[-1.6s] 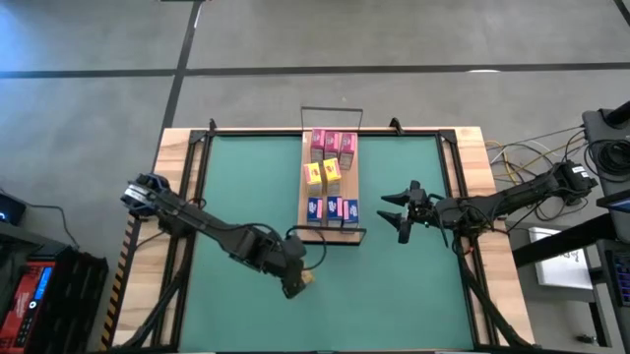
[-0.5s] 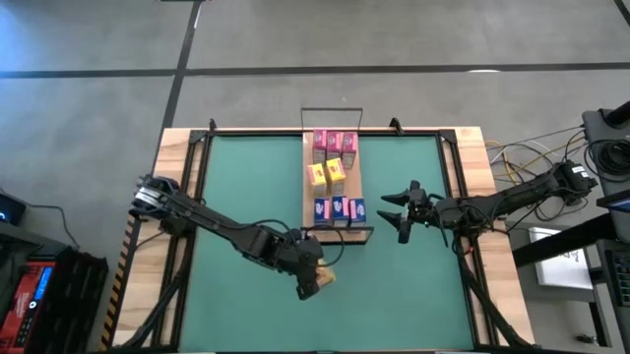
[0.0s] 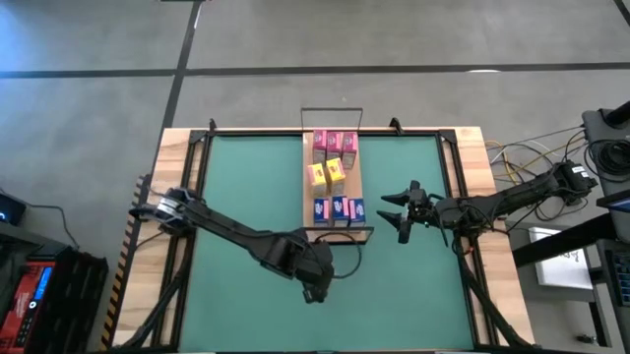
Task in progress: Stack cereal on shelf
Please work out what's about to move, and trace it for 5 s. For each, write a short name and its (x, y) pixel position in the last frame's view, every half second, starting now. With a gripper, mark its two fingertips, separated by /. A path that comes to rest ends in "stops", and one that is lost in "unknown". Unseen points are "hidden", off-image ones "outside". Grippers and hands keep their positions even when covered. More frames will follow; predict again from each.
robot's left gripper: (315, 260)/(320, 273) (318, 262)/(322, 275) (319, 263)/(323, 276) (320, 261)/(324, 275) (318, 254)/(324, 272) (275, 222)/(285, 245) (253, 209)/(263, 232) (254, 206)/(259, 229) (256, 208)/(258, 232) (258, 213)/(258, 237) (258, 214)/(259, 237)

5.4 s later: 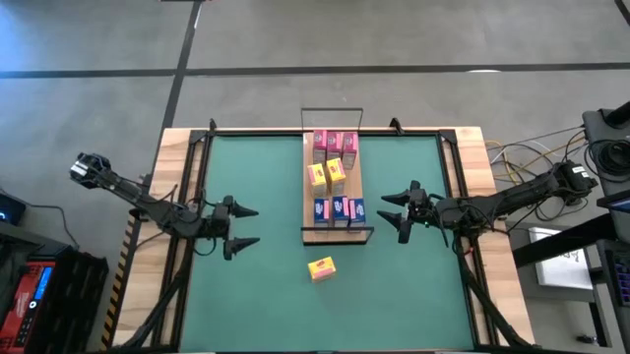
robot's left gripper: (259, 214)/(260, 238) (259, 215)/(261, 239) (260, 216)/(261, 240) (260, 217)/(262, 241) (261, 218)/(263, 242) (261, 218)/(263, 242) (261, 218)/(263, 242) (259, 215)/(260, 239) (255, 209)/(254, 232) (246, 201)/(242, 223) (240, 196)/(233, 216)
robot's right gripper: (377, 211)/(381, 198) (377, 211)/(381, 198) (377, 210)/(380, 197) (372, 212)/(378, 202) (372, 214)/(383, 206) (378, 212)/(392, 208) (376, 241)/(388, 231) (364, 248)/(376, 238) (352, 268)/(361, 255) (348, 275)/(356, 260) (345, 276)/(352, 262)

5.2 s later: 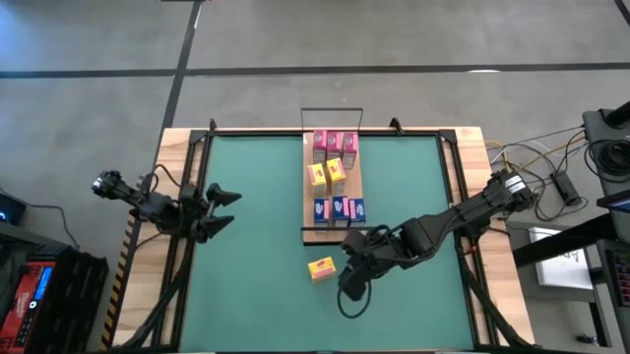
robot's right gripper: (340, 277)/(348, 263) (336, 275)/(346, 265) (336, 267)/(351, 263) (325, 269)/(342, 264) (309, 275)/(331, 265) (304, 275)/(327, 267) (306, 275)/(329, 266) (302, 276)/(325, 267) (298, 277)/(320, 269) (302, 269)/(322, 262) (314, 270)/(332, 264)

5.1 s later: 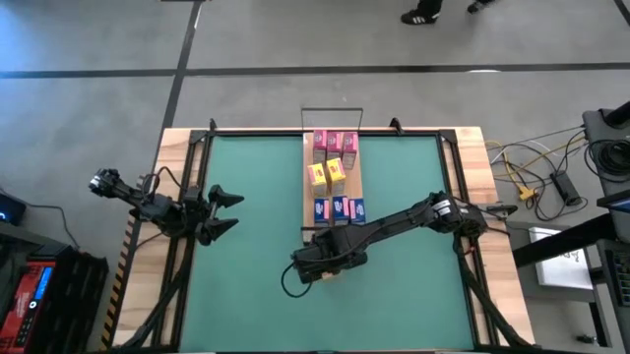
yellow cereal box: (329, 265) hidden hidden hidden hidden (380, 173) (371, 172) (361, 173) (355, 176) (351, 180) (348, 180)
robot's right gripper: (319, 272)/(337, 266) (340, 275)/(356, 269) (370, 279)/(386, 273) (397, 252)/(413, 244) (394, 211)/(407, 200) (379, 193)/(387, 177) (364, 188)/(368, 171) (355, 187)/(357, 170) (352, 189)/(352, 172) stops

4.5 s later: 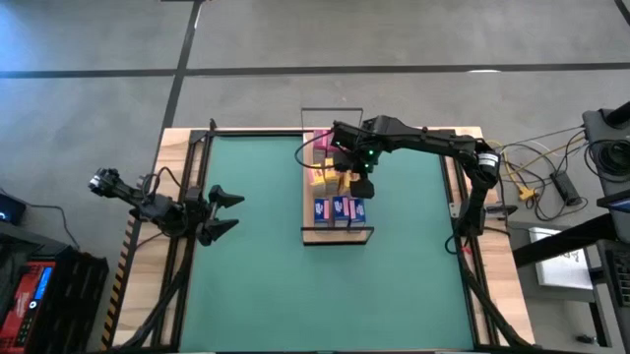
robot's right gripper: (352, 191)/(351, 173) (350, 189)/(348, 172) (354, 190)/(352, 173) (354, 190)/(352, 170) (350, 189)/(348, 168) (353, 188)/(353, 168) (357, 186)/(357, 166) (365, 187)/(363, 166) (378, 195)/(375, 172) (374, 208)/(372, 185) (381, 215)/(377, 192)

